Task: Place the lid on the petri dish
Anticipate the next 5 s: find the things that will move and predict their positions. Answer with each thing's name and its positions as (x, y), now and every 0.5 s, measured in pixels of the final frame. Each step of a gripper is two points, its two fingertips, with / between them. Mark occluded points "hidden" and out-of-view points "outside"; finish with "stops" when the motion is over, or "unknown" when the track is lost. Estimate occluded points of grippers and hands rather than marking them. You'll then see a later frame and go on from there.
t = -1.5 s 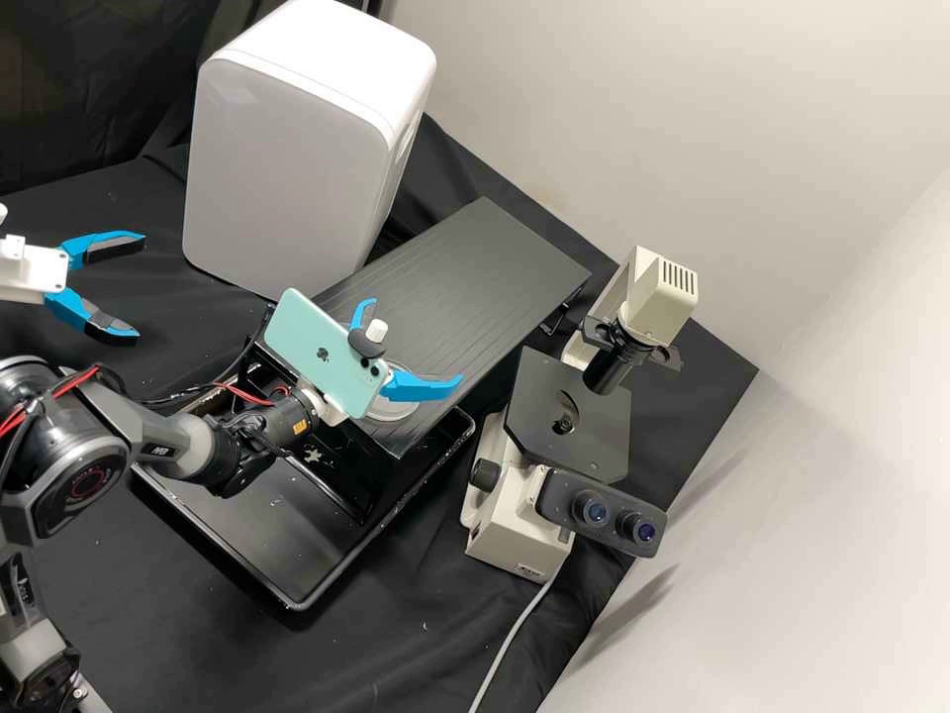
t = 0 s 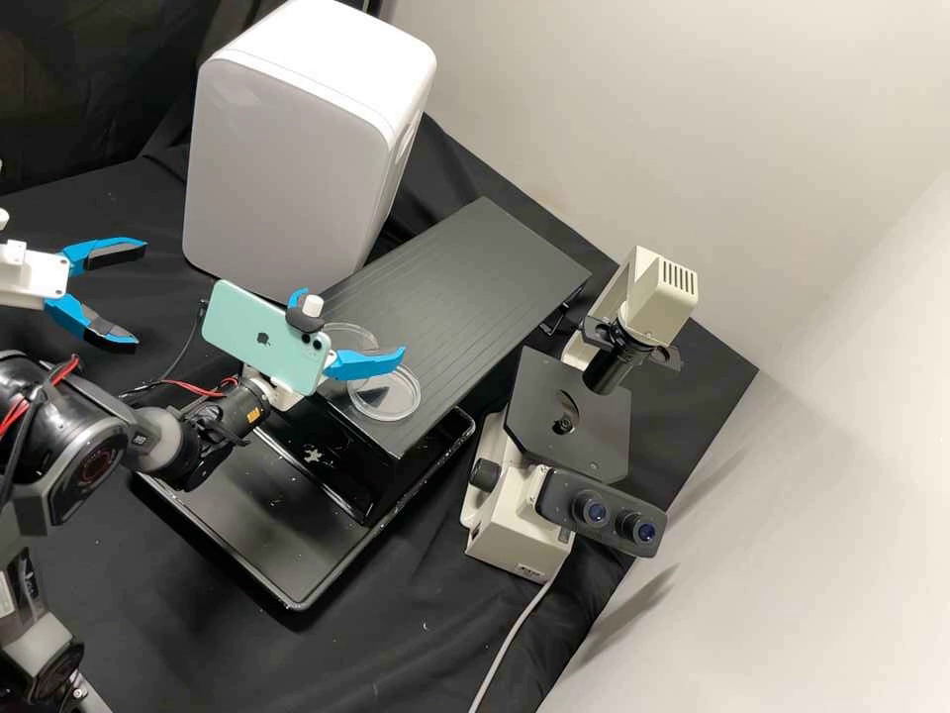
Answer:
robot's right gripper: (399, 355)/(302, 294) (398, 359)/(301, 297) (388, 373)/(291, 308) (402, 385)/(310, 318) (404, 384)/(313, 316) (401, 375)/(308, 312) (393, 364)/(323, 317) (392, 365)/(323, 318) (395, 367)/(327, 319) (418, 393)/(354, 334) (424, 414)/(341, 331)

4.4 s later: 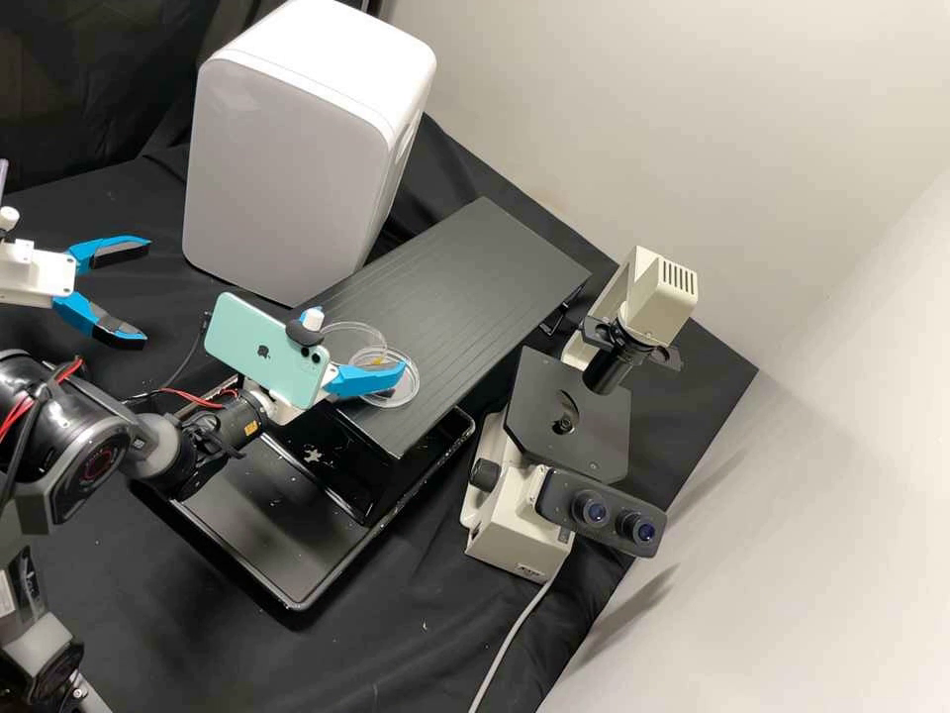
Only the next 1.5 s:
robot's right gripper: (393, 364)/(323, 317) (392, 365)/(323, 318) (399, 368)/(330, 320) (424, 407)/(341, 328)

